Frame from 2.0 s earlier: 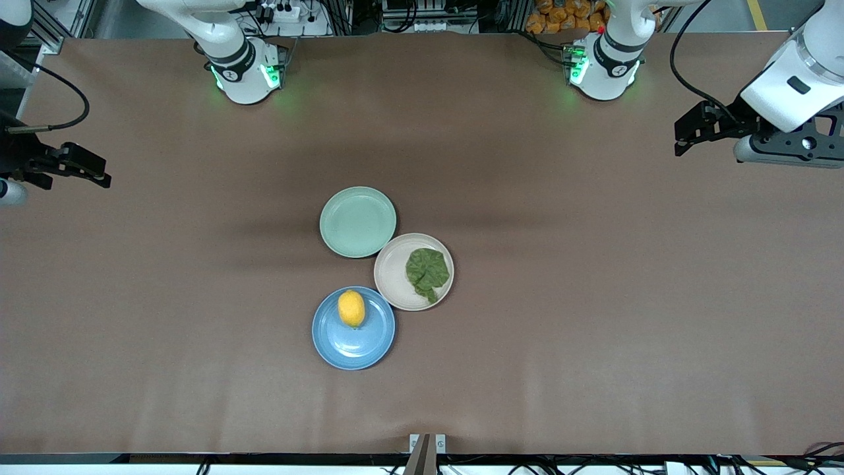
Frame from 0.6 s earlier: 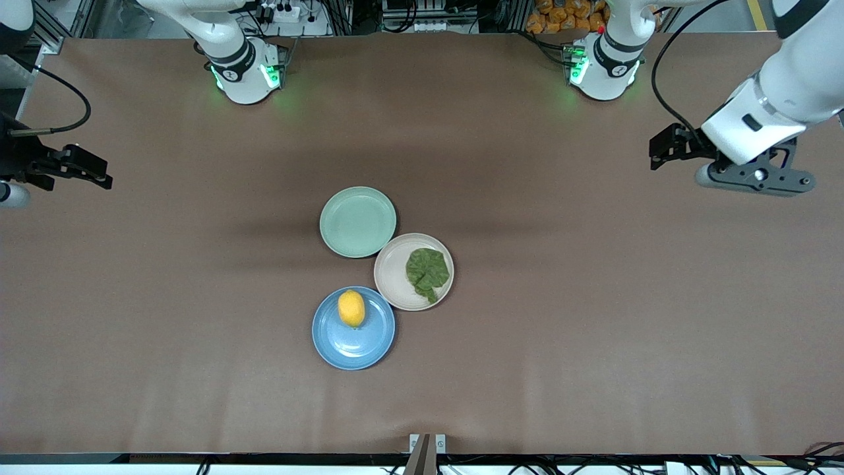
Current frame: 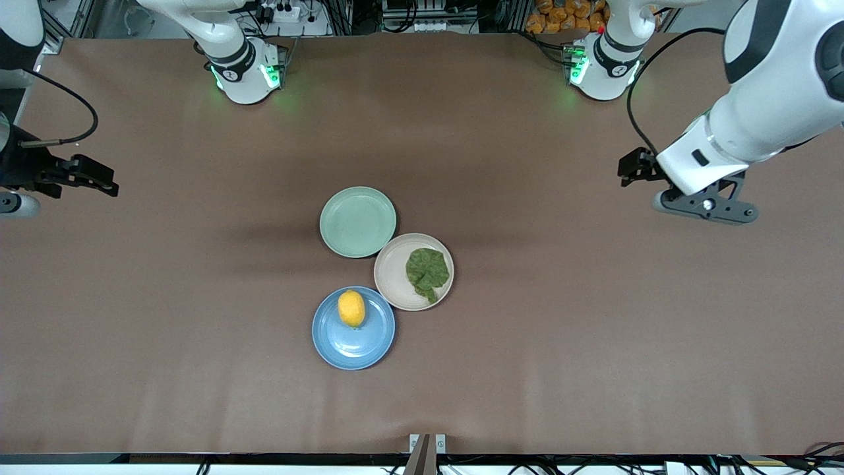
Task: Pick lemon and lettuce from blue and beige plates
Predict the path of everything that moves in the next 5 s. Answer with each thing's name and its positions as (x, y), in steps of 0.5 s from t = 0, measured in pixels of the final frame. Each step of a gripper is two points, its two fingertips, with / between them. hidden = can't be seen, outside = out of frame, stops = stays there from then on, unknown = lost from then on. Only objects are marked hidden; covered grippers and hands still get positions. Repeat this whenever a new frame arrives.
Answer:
robot's left gripper: (624, 183)/(675, 192) (600, 189)/(649, 201) (587, 200)/(634, 212) (551, 223)/(594, 236) (511, 235)/(553, 246) (501, 240)/(542, 252) (486, 243)/(526, 253) (473, 249)/(512, 257) (458, 254)/(497, 261) (446, 259)/(484, 264) (438, 261)/(475, 264)
robot's right gripper: (64, 194)/(116, 192) (81, 208)/(130, 206) (101, 221)/(149, 217) (114, 228)/(162, 223) (128, 238)/(174, 232) (146, 244)/(189, 239) (164, 249)/(207, 241) (175, 253)/(218, 246) (184, 257)/(226, 249) (194, 258)/(236, 251) (206, 260)/(248, 255)

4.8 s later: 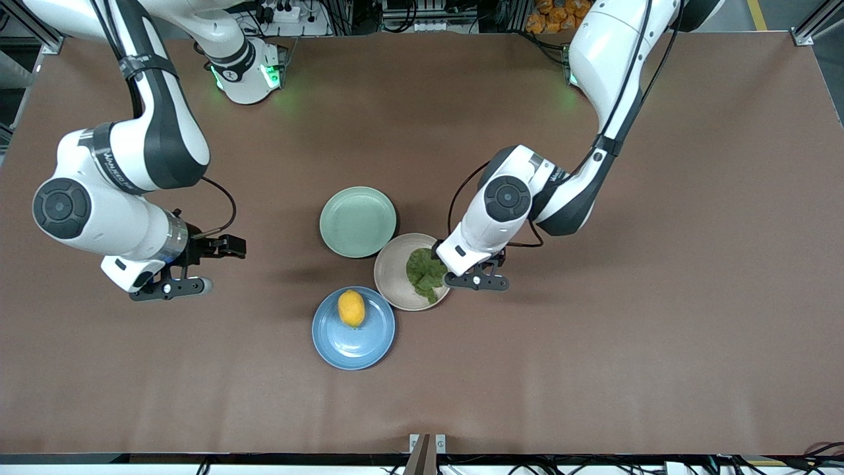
robot's left gripper: (442, 261)/(479, 265) (433, 264)/(470, 265) (422, 269)/(458, 269) (415, 273)/(449, 272) (412, 275)/(446, 275) (412, 278)/(446, 276) (410, 278)/(444, 277) (409, 277)/(443, 275) (408, 275)/(442, 275) (410, 276)/(440, 276) (419, 279)/(426, 279)
robot's right gripper: (201, 260)/(242, 254) (215, 263)/(256, 259) (228, 266)/(268, 264) (244, 270)/(284, 270) (261, 270)/(300, 274) (283, 274)/(320, 280) (302, 274)/(337, 283) (317, 278)/(350, 289) (319, 283)/(353, 294) stops

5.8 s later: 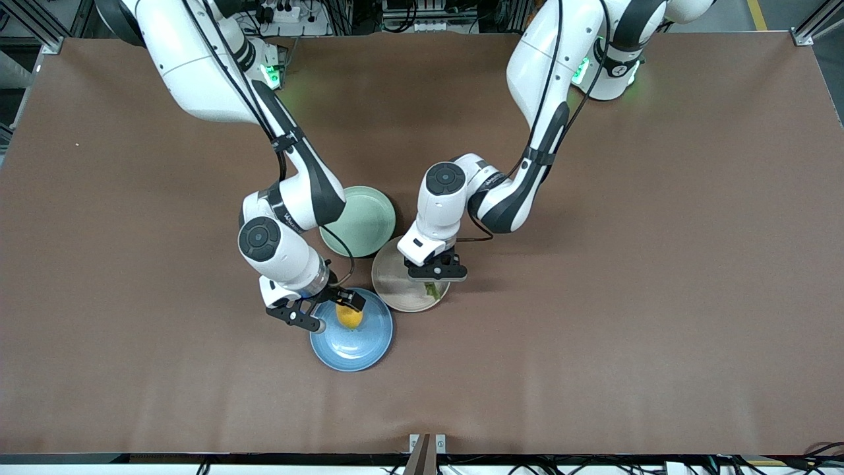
green lettuce leaf: (427, 269) (434, 268) (454, 272) (480, 277) (510, 280) (540, 283) (566, 287) (591, 291) (612, 297) (624, 298) (636, 301)
robot's left gripper: (426, 278)/(428, 278) (433, 274)/(434, 274) (452, 277)/(453, 277) (477, 281)/(479, 280) (504, 289)/(506, 289) (536, 296)/(537, 296) (561, 300)/(562, 300) (589, 303)/(591, 303) (610, 306)/(612, 306) (621, 307)/(623, 307) (637, 309)/(639, 309)
robot's right gripper: (326, 296)/(358, 307) (327, 298)/(359, 309) (329, 296)/(361, 307) (332, 296)/(363, 307) (335, 297)/(366, 307) (336, 298)/(368, 309) (335, 300)/(366, 310) stops

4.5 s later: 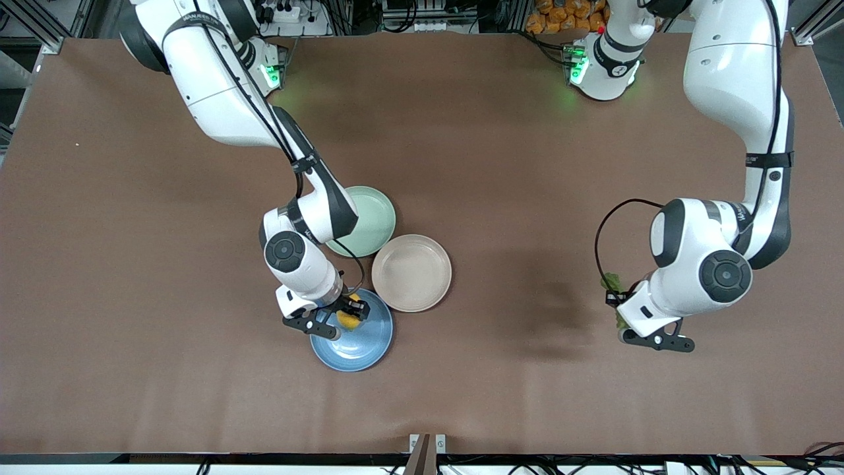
yellow lemon: (348, 310) (347, 309) (342, 308) (323, 308) (296, 303) (267, 296) (236, 287) (218, 281) (206, 277) (200, 279) (197, 281)
green lettuce leaf: (622, 298) (635, 301) (632, 312) (631, 320) stops
robot's left gripper: (620, 307)/(621, 307) (636, 309)/(638, 309) (629, 307)/(647, 310) (622, 305)/(662, 311) (630, 300)/(669, 304) (629, 296)/(668, 297) (626, 283)/(666, 284) (632, 268)/(672, 268) (643, 251)/(684, 250) (653, 241)/(697, 240) (662, 240)/(708, 239)
robot's right gripper: (338, 310)/(361, 317) (336, 307)/(360, 314) (331, 308)/(356, 314) (310, 310)/(336, 315) (282, 307)/(309, 310) (252, 300)/(280, 301) (223, 290)/(251, 289) (205, 282)/(232, 281) (192, 278)/(219, 279) (189, 282)/(215, 282) (185, 284)/(210, 285)

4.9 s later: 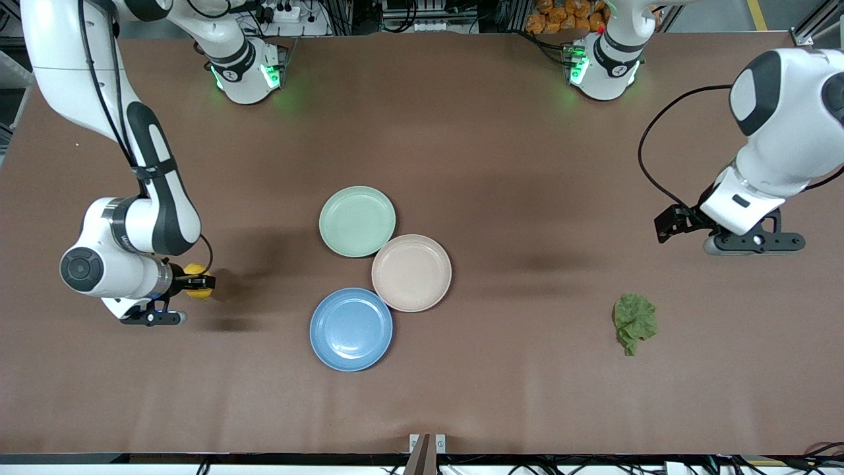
robot's left gripper: (661, 240)/(708, 240) (667, 239)/(715, 238) (681, 234)/(732, 233) (687, 207)/(740, 209) (690, 193)/(743, 194) (692, 189)/(746, 190) stops
robot's right gripper: (185, 284)/(210, 284) (187, 285)/(212, 285) (184, 287)/(216, 288) (180, 288)/(215, 289) (167, 286)/(204, 286) (149, 274)/(188, 275) (134, 265)/(175, 266) (118, 259)/(161, 258) (101, 253)/(148, 252) (82, 249)/(133, 247) (69, 235)/(122, 232)

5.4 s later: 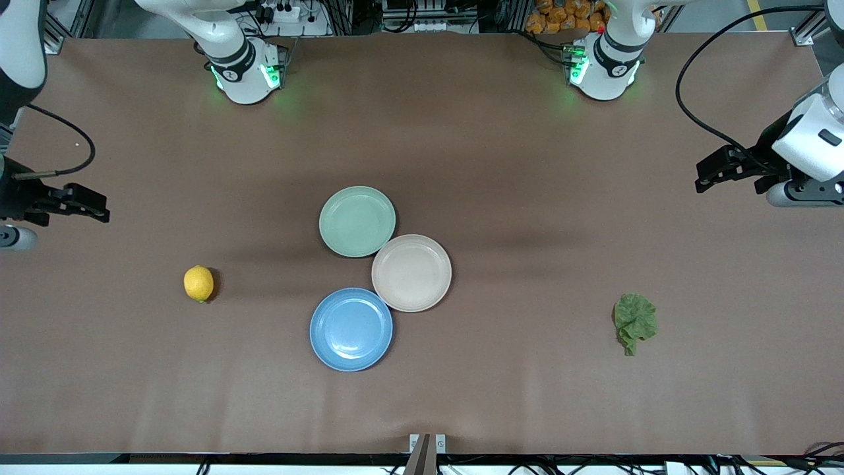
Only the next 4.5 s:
robot's right gripper: (51, 221)/(106, 217) (52, 208)/(107, 204) (57, 207)/(113, 203) (57, 201)/(112, 197) stops

